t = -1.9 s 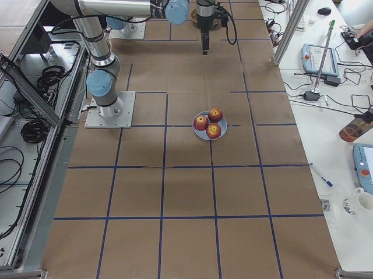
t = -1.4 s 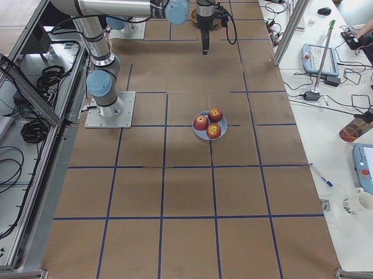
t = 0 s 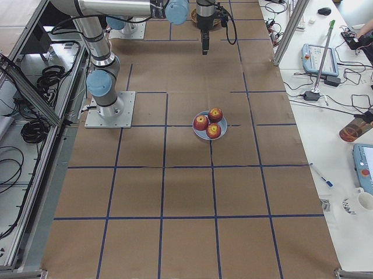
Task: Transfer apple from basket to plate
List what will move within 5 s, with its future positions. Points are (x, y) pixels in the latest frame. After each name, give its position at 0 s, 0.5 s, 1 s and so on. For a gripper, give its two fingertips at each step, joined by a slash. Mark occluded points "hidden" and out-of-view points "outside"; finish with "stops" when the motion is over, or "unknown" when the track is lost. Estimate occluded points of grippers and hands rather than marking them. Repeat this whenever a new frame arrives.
robot's left gripper: outside/(197, 1) outside/(198, 1) (208, 4)/(204, 10) (211, 12)/(206, 17) (212, 17)/(207, 22) (211, 20)/(207, 26) (211, 19)/(208, 22) (211, 24)/(209, 28) (209, 44)/(208, 49) (209, 53)/(208, 58) (208, 56)/(207, 61)

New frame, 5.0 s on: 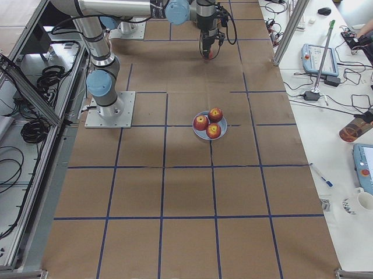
robot's left gripper: (208, 56)/(207, 61) (208, 56)/(207, 61) (208, 57)/(207, 62) (208, 54)/(206, 62) (211, 36)/(209, 45) outside/(204, 7) outside stops
robot's right gripper: (204, 43)/(205, 54) (204, 43)/(205, 55) (204, 43)/(205, 55) (204, 43)/(205, 55) (204, 43)/(205, 55) (205, 42)/(206, 54) (209, 36)/(208, 47) (210, 36)/(209, 46) (213, 44)/(211, 53) (211, 50)/(210, 59) (208, 55)/(207, 63)

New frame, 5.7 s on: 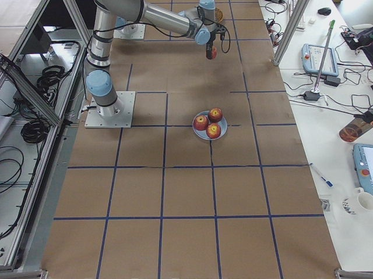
red-yellow apple: (211, 53) (213, 74) (214, 94) (214, 102) (213, 111) (212, 115) stops
robot's right gripper: (211, 55)/(210, 60) (214, 67)/(213, 74) (212, 96)/(213, 103) (212, 112)/(213, 120) (211, 115)/(212, 123) (211, 114)/(212, 125) (216, 105)/(218, 119) (214, 77)/(216, 90) (204, 52)/(205, 63) (204, 46)/(204, 57) (204, 46)/(204, 57)

